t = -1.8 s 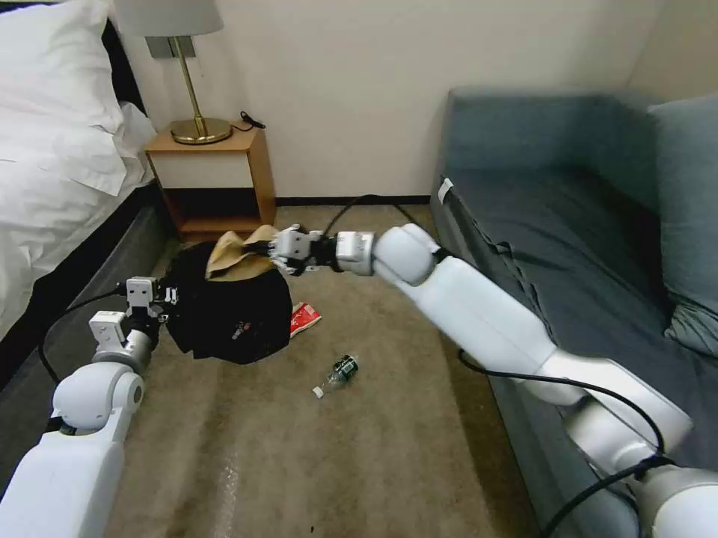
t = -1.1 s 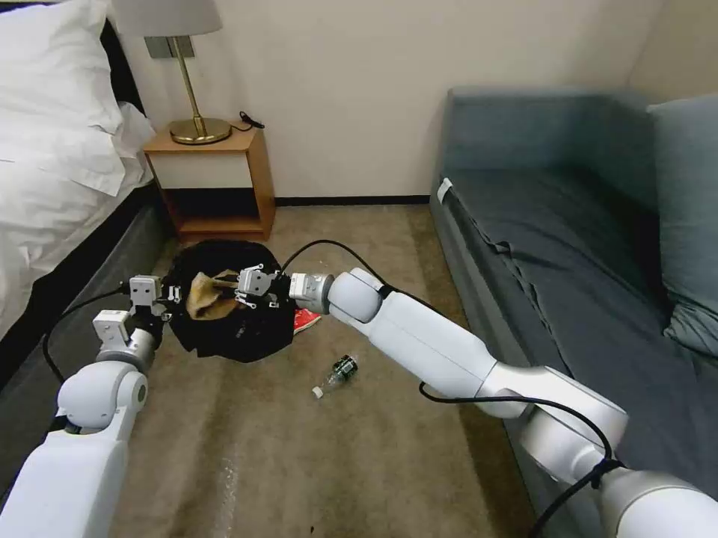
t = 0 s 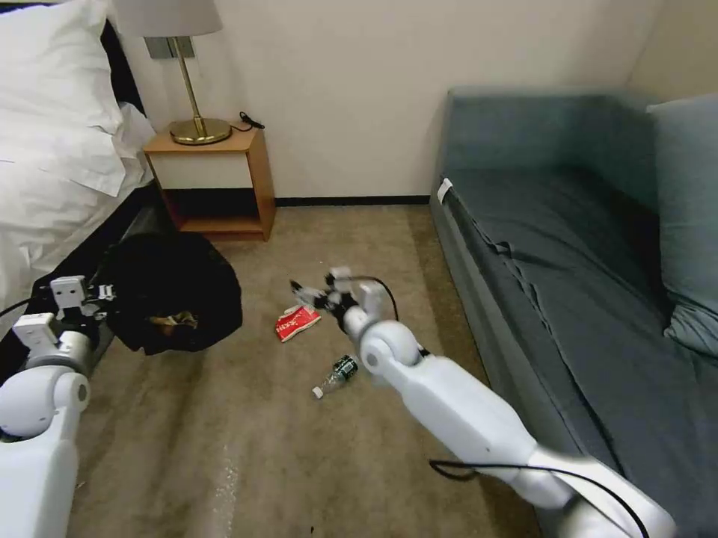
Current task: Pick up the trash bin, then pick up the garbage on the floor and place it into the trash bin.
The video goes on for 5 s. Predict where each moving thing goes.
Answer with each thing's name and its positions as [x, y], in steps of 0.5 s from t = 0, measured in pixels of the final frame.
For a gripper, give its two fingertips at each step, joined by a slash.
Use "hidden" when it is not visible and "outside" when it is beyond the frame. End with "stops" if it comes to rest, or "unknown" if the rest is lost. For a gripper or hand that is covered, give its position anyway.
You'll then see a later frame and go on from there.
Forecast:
trash bin with black liner: [171, 294] [130, 299] [114, 303] [113, 307] [113, 312] [114, 319] [107, 323] stops
crumpled brown paper: [173, 323] [136, 330] [121, 333] [120, 337] [121, 341] [123, 348] [117, 352] stops
clear plastic bottle with green label: [337, 375] [337, 375] [337, 375] [337, 375] [337, 375] [336, 376] [335, 383] [334, 398] [333, 413] [333, 430] [332, 448]
red and white wrapper: [297, 322] [297, 322] [297, 322] [297, 322] [297, 322] [297, 322] [296, 327] [294, 337] [291, 349] [290, 360] [288, 374]
robot's left gripper: [103, 275]/[106, 275] [60, 285]/[62, 285] [46, 288]/[49, 288] [38, 290]/[41, 290] [46, 298]/[49, 297] [54, 307]/[57, 306] [35, 312]/[38, 312] [43, 312]/[46, 311] stops
robot's right gripper: [335, 284]/[297, 289] [374, 320]/[339, 323] [377, 333]/[343, 335] [373, 337]/[339, 338] [372, 349]/[339, 353] [358, 344]/[325, 351] [361, 344]/[328, 350] [365, 348]/[332, 354] [362, 351]/[330, 358] [360, 351]/[327, 359] [358, 356]/[324, 364]

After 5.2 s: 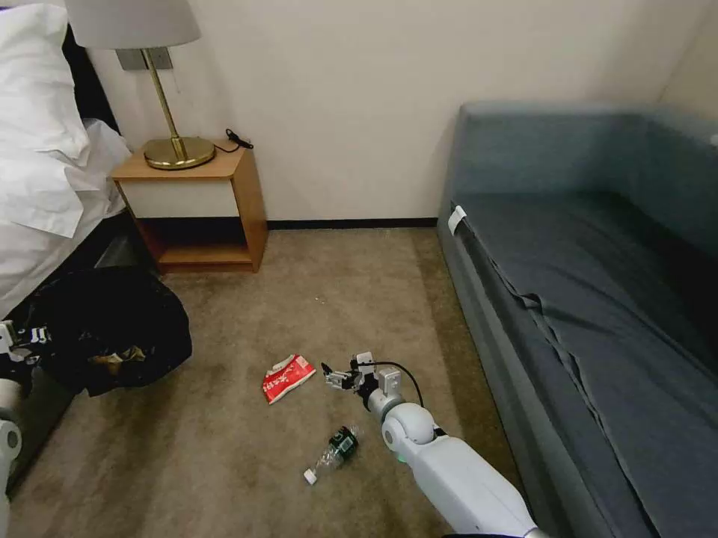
trash bin with black liner: [109, 330] [119, 339] [126, 346] [140, 353] [157, 364] [157, 367] [153, 367] [152, 365] [158, 359] [175, 345] [188, 337]
crumpled brown paper: [118, 358] [125, 365] [132, 374] [144, 380] [160, 390] [160, 391] [157, 392] [156, 391] [162, 385] [178, 370] [191, 361]
clear plastic bottle with green label: [332, 455] [332, 475] [332, 475] [332, 475] [329, 475] [328, 476] [323, 475] [320, 451] [312, 394] [266, 313] [209, 286]
red and white wrapper: [287, 379] [284, 395] stops
robot's left gripper: [41, 317]/[44, 317] [50, 325]/[53, 325] [60, 334]/[63, 333] [65, 341]/[68, 340] [100, 351]/[103, 351] [97, 352]/[99, 352] [93, 351]/[95, 351] [87, 353]/[90, 353] [97, 346]/[99, 346] [121, 327]/[124, 326] [130, 318]/[132, 318]
robot's right gripper: [356, 358]/[322, 366] [352, 358]/[320, 373] [332, 384]/[329, 427] [332, 413]/[346, 456] [334, 431]/[353, 470] [328, 441]/[347, 481] [324, 456]/[335, 480] [325, 453]/[327, 458] [318, 388]/[319, 392] [277, 283]/[278, 289] [228, 285]/[228, 290]

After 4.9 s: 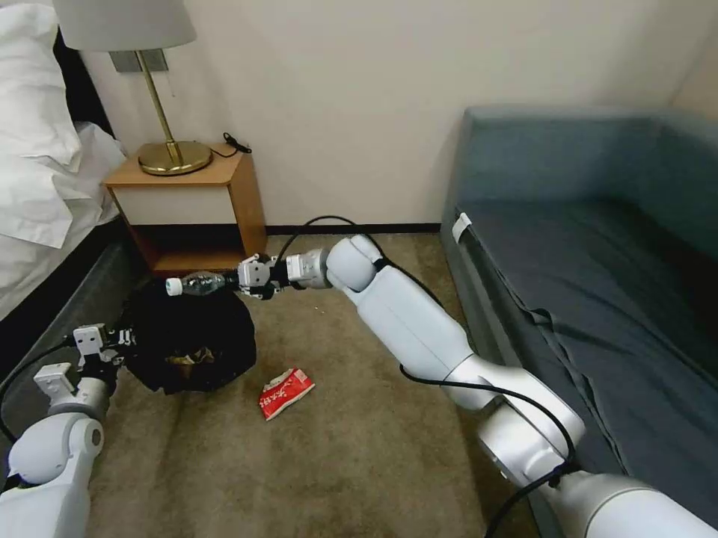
trash bin with black liner: [186, 336] [198, 337] [211, 331] [206, 334] [185, 336] [149, 337] [118, 330] [87, 323] [81, 319] [93, 317] [104, 314]
crumpled brown paper: [190, 360] [200, 362] [213, 356] [206, 360] [186, 362] [153, 365] [122, 360] [92, 356] [89, 352] [103, 348] [118, 344]
clear plastic bottle with green label: [206, 282] [209, 300] [185, 318] [190, 332] [182, 349] [147, 351] [114, 346] [82, 342] [78, 337] [93, 333] [107, 329]
robot's left gripper: [129, 319]/[131, 318] [143, 323]/[145, 323] [159, 314]/[161, 314] [150, 320]/[152, 319] [130, 320]/[132, 319] [74, 338]/[77, 337] [55, 344]/[58, 343] [11, 328]/[14, 328] outside [9, 313]/[12, 312] [30, 304]/[33, 303]
robot's right gripper: [221, 280]/[222, 285] [221, 305]/[221, 310] [202, 318]/[201, 324] [200, 310]/[197, 343] [210, 283]/[204, 330] [261, 300]/[264, 342] [293, 342]/[299, 380] [277, 363]/[280, 402] [266, 377]/[267, 418] [255, 349]/[251, 391] [255, 331]/[251, 372]

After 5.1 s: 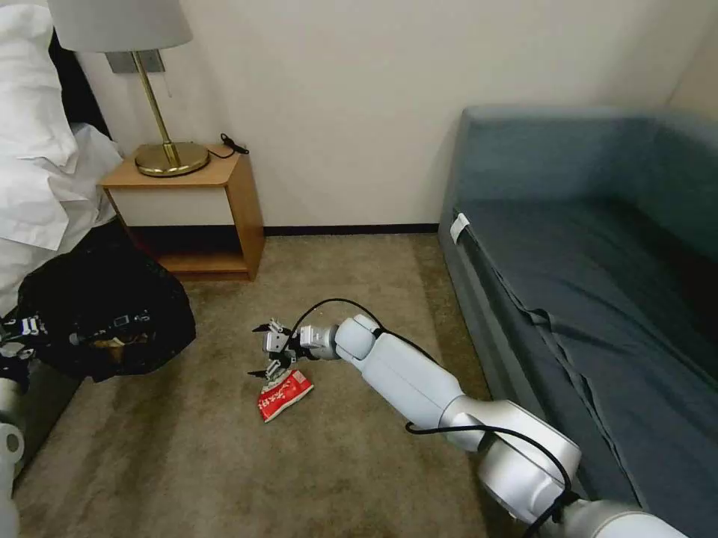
trash bin with black liner: [107, 314] [116, 316] [123, 323] [146, 330] [146, 328] [145, 324] [146, 321] [149, 322] [154, 326] [159, 325] [163, 323]
crumpled brown paper: [121, 343] [129, 345] [135, 353] [156, 358] [157, 356] [156, 352] [157, 348] [160, 349] [166, 351] [172, 350] [177, 349]
clear plastic bottle with green label: [110, 328] [121, 329] [127, 338] [149, 339] [148, 335] [146, 332] [149, 329] [153, 329] [157, 332] [162, 330] [164, 328]
red and white wrapper: [284, 395] [282, 413] [280, 421] [279, 421] [279, 421] [279, 426] [278, 433] stops
robot's left gripper: [34, 303]/[37, 303] [47, 305]/[50, 304] [52, 316]/[54, 315] [77, 318]/[80, 318] [79, 320]/[81, 320] [74, 312]/[77, 311] [81, 306]/[84, 306] [74, 312]/[76, 311] [84, 312]/[87, 311] [77, 314]/[80, 314] [97, 320]/[99, 320]
robot's right gripper: [255, 334]/[251, 376] [258, 351]/[255, 393] [265, 379]/[268, 421] [275, 397]/[280, 438] [269, 393]/[270, 434] [266, 393]/[268, 435] [265, 396]/[267, 438] [266, 408]/[271, 450] [266, 424]/[274, 466] [266, 420]/[273, 461] [269, 409]/[276, 450]

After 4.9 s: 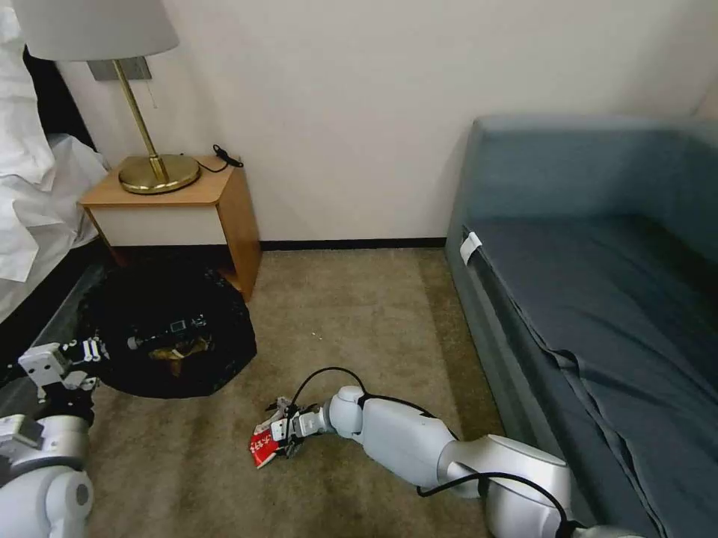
trash bin with black liner: [165, 328] [155, 301] [151, 302] [156, 304] [145, 307] [116, 312] [112, 315] [128, 319] [153, 317] [178, 315] [179, 318]
crumpled brown paper: [179, 353] [167, 331] [166, 331] [171, 332] [160, 336] [132, 343] [128, 345] [144, 349] [165, 344] [186, 340] [187, 342]
clear plastic bottle with green label: [168, 332] [149, 314] [147, 312] [152, 313] [142, 318] [117, 326] [117, 331] [133, 331] [156, 329] [178, 328] [179, 330]
red and white wrapper: [277, 437] [277, 437] [275, 438] [275, 437] [270, 428] [261, 412] [240, 368] [284, 294] [238, 271] [193, 248] [163, 286]
robot's left gripper: [93, 319]/[95, 319] [73, 298]/[76, 297] [64, 304]/[67, 303] [73, 302]/[76, 301] [73, 304]/[76, 303] [34, 312]/[37, 311] [37, 315]/[40, 314] [55, 317]/[57, 316] [89, 315]/[92, 314] [115, 311]/[117, 310] [110, 315]/[112, 314]
robot's right gripper: [268, 411]/[275, 452] [267, 406]/[274, 446] [271, 423]/[277, 450] [277, 433]/[278, 438] [276, 429]/[276, 429] [267, 414]/[267, 414] [247, 368]/[247, 368] [293, 298]/[293, 299] [290, 244]/[290, 244] [204, 247]/[204, 247] [174, 291]/[174, 294]

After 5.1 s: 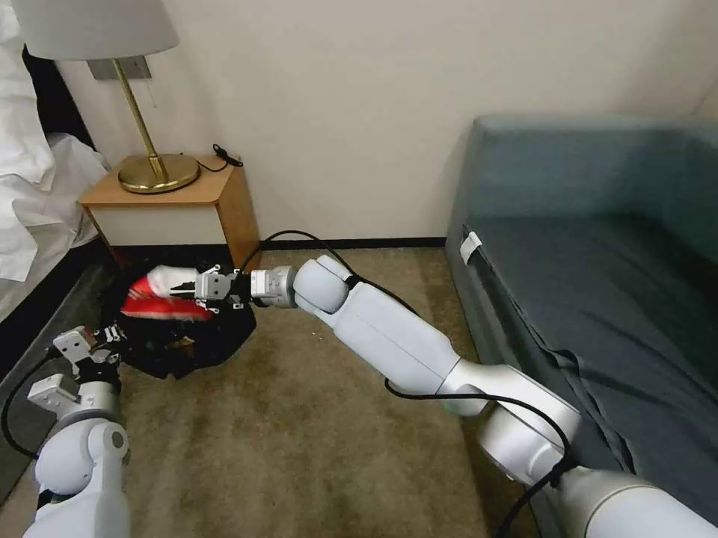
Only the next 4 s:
trash bin with black liner: [178, 318] [177, 319] [182, 331] [186, 343] [185, 356] stops
red and white wrapper: [168, 295] [175, 321] [185, 333] [194, 345] [191, 356] stops
robot's left gripper: [110, 315]/[112, 314] [109, 321]/[111, 320] [117, 334]/[118, 332] [134, 360]/[135, 359] [126, 379]/[136, 368] [86, 394]/[118, 361] [63, 351]/[123, 333] [103, 329]/[165, 326] [109, 333]/[171, 331]
robot's right gripper: [176, 290]/[175, 299] [177, 229]/[166, 271] [309, 199]/[280, 240] [346, 222]/[315, 259] [348, 237]/[317, 275] [348, 237]/[315, 275] [380, 257]/[341, 276] [433, 281]/[394, 288] [436, 297]/[396, 301]

